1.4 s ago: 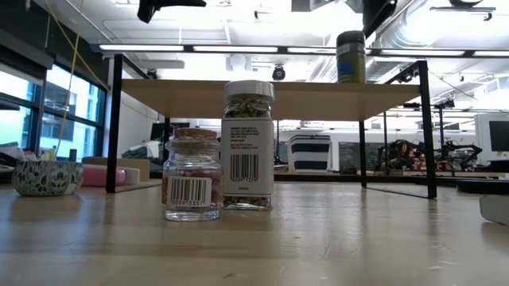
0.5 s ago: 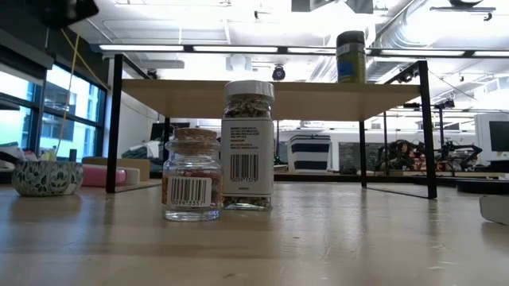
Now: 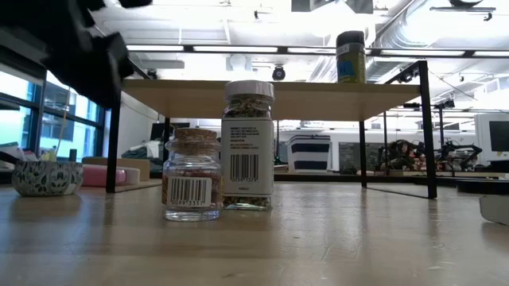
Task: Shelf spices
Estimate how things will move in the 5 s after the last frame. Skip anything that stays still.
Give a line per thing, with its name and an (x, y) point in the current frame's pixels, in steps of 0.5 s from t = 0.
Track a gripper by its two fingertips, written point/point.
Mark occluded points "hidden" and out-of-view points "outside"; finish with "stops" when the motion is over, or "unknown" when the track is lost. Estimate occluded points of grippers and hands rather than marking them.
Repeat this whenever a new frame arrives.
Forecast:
small cork-topped glass jar: (192, 175) (213, 176) (233, 177) (245, 177) (241, 177) (235, 177) (231, 178) (245, 142) (264, 97) (278, 61) (279, 65)
tall white-lidded spice jar: (248, 146) (248, 146) (249, 146) (249, 146) (263, 146) (275, 146) (291, 147) stops
robot's left gripper: (120, 109)/(83, 62) (196, 165)/(205, 151) (234, 141)/(248, 116) (288, 100)/(292, 74) (277, 138)/(259, 131) (262, 159)/(237, 156) (257, 181)/(234, 181) (242, 128)/(230, 104) (277, 18)/(282, 4) (282, 63)/(287, 56) (281, 62)/(287, 54)

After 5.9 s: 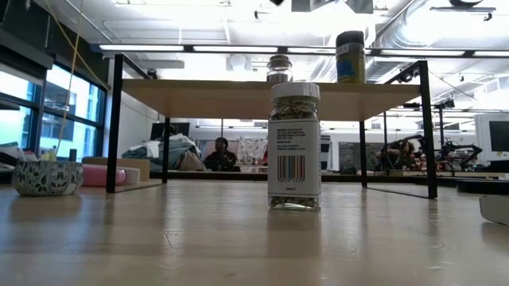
tall white-lidded spice jar: (294, 147) (294, 147) (294, 147) (294, 147) (291, 146) (287, 145) (281, 144) (277, 143) (276, 142) (276, 142) (286, 118)
robot's left gripper: outside (326, 67)/(324, 40) (318, 89)/(310, 60) (312, 114)/(302, 94) (323, 77)/(308, 59) (314, 116)/(304, 108) (296, 134)/(280, 128) (282, 137)/(260, 132) (276, 146)/(284, 132) (276, 148)/(286, 138) (290, 126)/(294, 118)

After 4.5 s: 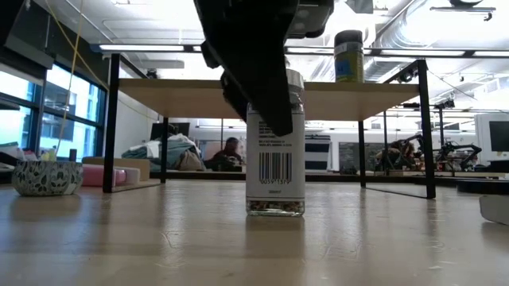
tall white-lidded spice jar: (276, 142) (286, 118) (263, 91) (240, 64) (223, 44) (228, 51) stops
robot's left gripper: (276, 148)/(286, 138) (290, 126)/(294, 118) outside (210, 5)/outside (230, 57)/(223, 49) (233, 61)/(223, 48) (219, 36)/(211, 23) (189, 5)/outside (160, 2)/outside (126, 44)/(126, 43) (94, 99)/(94, 99)
robot's right gripper: outside outside outside outside outside outside outside (393, 12)/(412, 24) (350, 15)/(366, 27) (389, 15)/(390, 15) (406, 55)/(406, 55)

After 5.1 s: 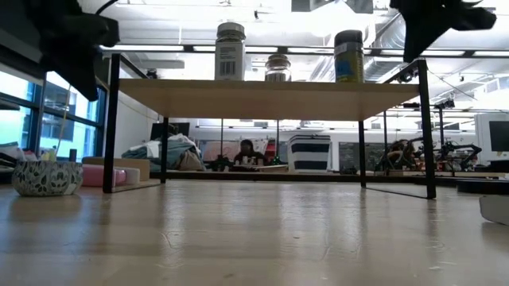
small cork-topped glass jar: (278, 71) (278, 71) (290, 73) (297, 76) (295, 83) stops
tall white-lidded spice jar: (230, 53) (230, 53) (243, 56) (252, 60) (252, 67) stops
yellow spice bottle with black cap: (349, 57) (349, 57) (362, 59) (366, 63) (359, 70) stops
wooden shelf with black metal frame: (268, 115) (268, 115) (284, 117) (292, 119) (289, 122) stops
robot's left gripper: (97, 100)/(97, 100) (126, 112)/(126, 112) (158, 123)/(158, 123) (166, 124)/(166, 124) (172, 121)/(172, 121) (168, 112)/(168, 112) (166, 77)/(166, 77) (178, 39)/(178, 39) (126, 33)/(126, 33) (36, 8)/(36, 8) (146, 37)/(146, 37)
robot's right gripper: (408, 63)/(408, 63) (424, 82)/(424, 82) (437, 85)/(437, 85) (431, 86)/(431, 86) (417, 90)/(417, 90) (423, 89)/(423, 89) (439, 74)/(439, 74) (436, 61)/(436, 61) (424, 7)/(424, 7) outside (441, 32)/(441, 32)

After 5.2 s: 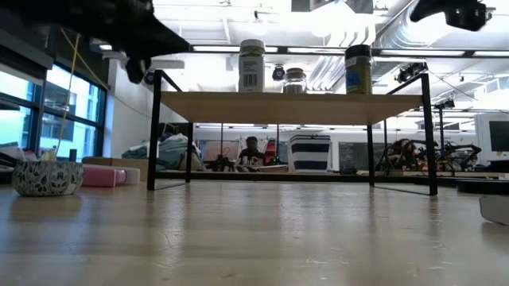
tall white-lidded spice jar: (252, 67) (252, 67) (252, 67) (252, 67) (252, 67) (252, 67) (252, 67) (250, 67) (239, 69) (228, 71) (228, 71)
robot's left gripper: (188, 46)/(188, 46) (194, 24)/(194, 24) outside outside outside (234, 29)/(235, 25) (276, 28)/(276, 28) (284, 38)/(284, 38) (255, 55)/(255, 55) (262, 12)/(262, 12) outside
robot's right gripper: (413, 18)/(413, 18) (395, 1)/(395, 1) (369, 7)/(369, 7) outside outside outside outside outside outside (377, 4)/(377, 4) (354, 8)/(355, 14)

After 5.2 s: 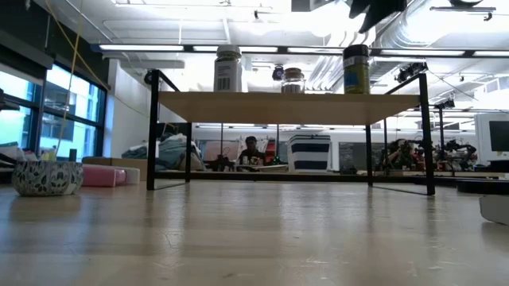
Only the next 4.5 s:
small cork-topped glass jar: (293, 83) (293, 83) (293, 83) (293, 83) (293, 83) (293, 83) (306, 81) (313, 80) stops
yellow spice bottle with black cap: (356, 70) (356, 70) (356, 70) (346, 64) (312, 43) (280, 53) (285, 65) (279, 66) (276, 69) (276, 70)
robot's left gripper: outside outside outside (219, 10)/(219, 10) (194, 25)/(194, 25) (174, 15)/(174, 15) (172, 12)/(172, 12) (172, 12)/(172, 12) (172, 12)/(172, 12) (177, 4)/(177, 4)
robot's right gripper: (350, 21)/(359, 34) (352, 46)/(363, 57) (349, 62)/(358, 74) (352, 73)/(358, 77) (312, 34)/(320, 41) (272, 41)/(281, 50) (290, 64)/(298, 69) (275, 55)/(285, 63) (273, 54)/(285, 64) (279, 54)/(289, 64)

